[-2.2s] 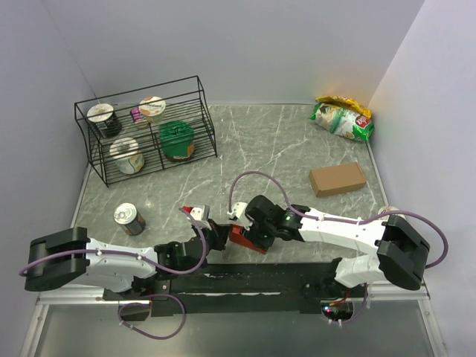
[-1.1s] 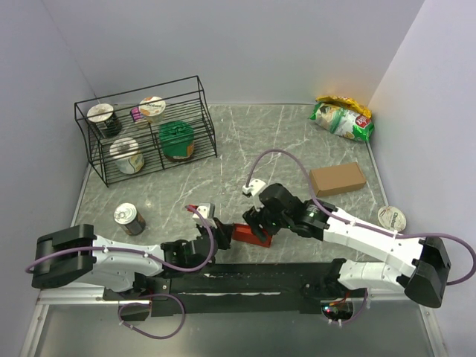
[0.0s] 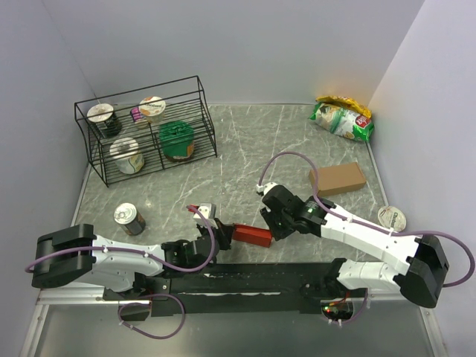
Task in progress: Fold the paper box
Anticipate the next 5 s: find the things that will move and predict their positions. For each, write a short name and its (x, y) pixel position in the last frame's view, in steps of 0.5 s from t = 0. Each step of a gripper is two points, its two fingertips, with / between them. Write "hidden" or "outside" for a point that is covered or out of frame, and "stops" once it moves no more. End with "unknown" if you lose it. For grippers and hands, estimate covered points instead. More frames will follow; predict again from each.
robot's right gripper: (272, 234)/(277, 230) (274, 232)/(274, 232) (274, 232)/(276, 231) (276, 232)/(276, 232) (275, 233)/(275, 233) (275, 232)/(275, 232) (274, 229)/(274, 229) (275, 228)/(275, 228) (275, 224)/(275, 224) stops

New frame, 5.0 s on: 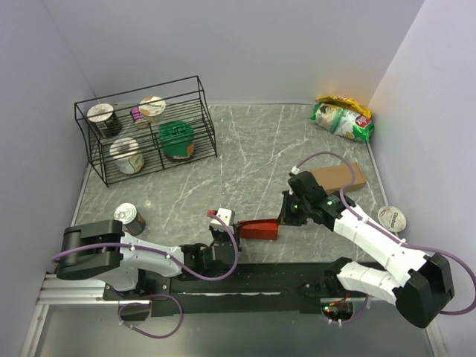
robot's left gripper: (239, 227)/(239, 227) (241, 228)/(241, 228) (240, 228)/(240, 228) (242, 229)/(242, 229) (243, 229)/(243, 229) (243, 230)/(243, 230) (243, 230)/(243, 230) (244, 230)/(244, 230) (245, 230)/(245, 230) (246, 230)/(246, 230) (246, 232)/(249, 232)
robot's right gripper: (276, 222)/(276, 222) (279, 226)/(279, 226) (278, 231)/(278, 231) (271, 238)/(290, 236) (257, 228)/(278, 218) (249, 243)/(264, 224) (254, 237)/(263, 227) (253, 242)/(272, 227) (265, 223)/(287, 220) (271, 222)/(297, 222) (277, 224)/(303, 227)

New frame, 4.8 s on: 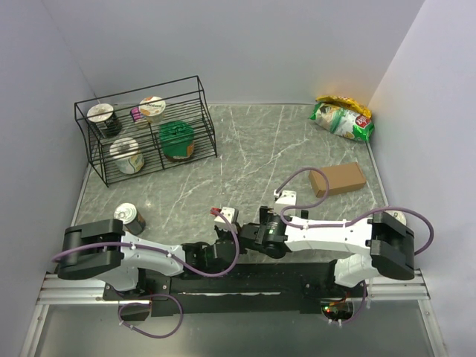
red paper box: hidden hidden (269, 239) (271, 240) (271, 240) (266, 239) (261, 237) (255, 235) (251, 232) stops
robot's left gripper: (247, 231)/(247, 231) (244, 236)/(248, 237) (216, 249)/(228, 254) (208, 227)/(225, 234) (235, 229)/(245, 240) (241, 228)/(250, 241) (220, 201)/(236, 209) (192, 178)/(209, 177) (173, 156)/(192, 156) (166, 153)/(185, 152) (168, 155)/(187, 155)
robot's right gripper: (274, 223)/(300, 226) (278, 226)/(303, 229) (274, 234)/(300, 233) (255, 229)/(275, 216) (257, 226)/(275, 212) (268, 223)/(288, 217) (273, 237)/(295, 242) (254, 239)/(275, 243) (247, 213)/(266, 205) (255, 218)/(274, 212) (252, 248)/(271, 245)

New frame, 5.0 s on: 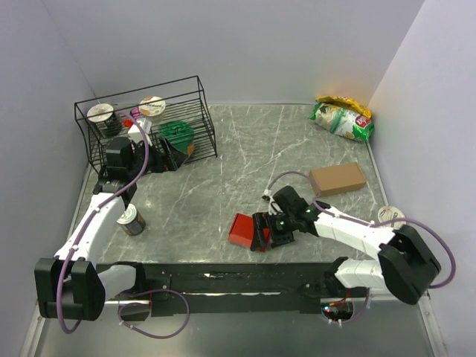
red paper box: (251, 232) (230, 220) (225, 218) (225, 218) (225, 218) (225, 218) (226, 219) (227, 219) (228, 220) stops
robot's left gripper: (168, 156)/(187, 155) (168, 155)/(187, 156) (168, 156)/(187, 156) (168, 155)/(187, 156) (179, 166)/(199, 168) (185, 211)/(203, 213) (196, 217)/(210, 220) (201, 219)/(211, 221) (202, 220)/(215, 223) (206, 226)/(215, 228) (207, 227)/(215, 229)
robot's right gripper: (251, 249)/(270, 246) (229, 239)/(247, 235) (230, 221)/(245, 206) (226, 215)/(237, 198) (222, 217)/(233, 200) (221, 220)/(231, 203) (221, 222)/(231, 205) (221, 222)/(231, 206) (222, 223)/(232, 207) stops

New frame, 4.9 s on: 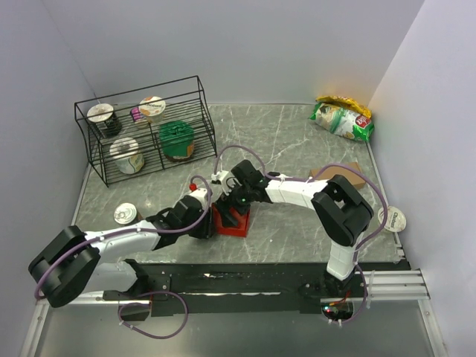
red paper box: (231, 220) (235, 216) (246, 201) (252, 195) (253, 196) (253, 196) (253, 196) (253, 196) (253, 195) (254, 194) (248, 196)
robot's left gripper: (207, 228)/(215, 230) (207, 221)/(220, 223) (205, 218)/(224, 222) (213, 206)/(233, 210) (222, 202)/(237, 203) (227, 200)/(238, 201) (230, 198)/(239, 199) (233, 198)/(239, 198) (236, 196)/(240, 196) (238, 194)/(242, 195) (220, 192)/(234, 192)
robot's right gripper: (223, 225)/(234, 209) (227, 223)/(239, 207) (238, 209)/(253, 195) (248, 187)/(267, 177) (247, 195)/(264, 184) (246, 199)/(263, 186) (246, 198)/(263, 186) (245, 198)/(262, 186) (245, 199)/(263, 186) (246, 200)/(264, 188) (241, 201)/(258, 190)

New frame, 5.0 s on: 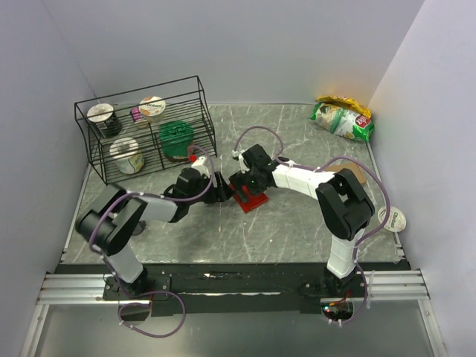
red paper box: (248, 196) (245, 197) (244, 199) (243, 199) (244, 199) (243, 202) (238, 209) (235, 213) (234, 213) (234, 214) (235, 220)
robot's left gripper: (221, 193)/(235, 192) (208, 186)/(224, 186) (207, 189)/(223, 190) (206, 191)/(222, 192) (206, 194)/(222, 194) (208, 192)/(223, 193) (207, 178)/(219, 182) (212, 192)/(218, 196) (213, 197)/(217, 201) (214, 200)/(217, 201) (220, 203)/(222, 204)
robot's right gripper: (241, 201)/(258, 190) (240, 201)/(256, 192) (239, 206)/(256, 194) (238, 207)/(255, 194) (237, 209)/(254, 195) (237, 210)/(254, 198) (237, 219)/(249, 215) (235, 220)/(239, 218) (235, 220)/(239, 218) (235, 221)/(239, 220) (236, 224)/(241, 225)

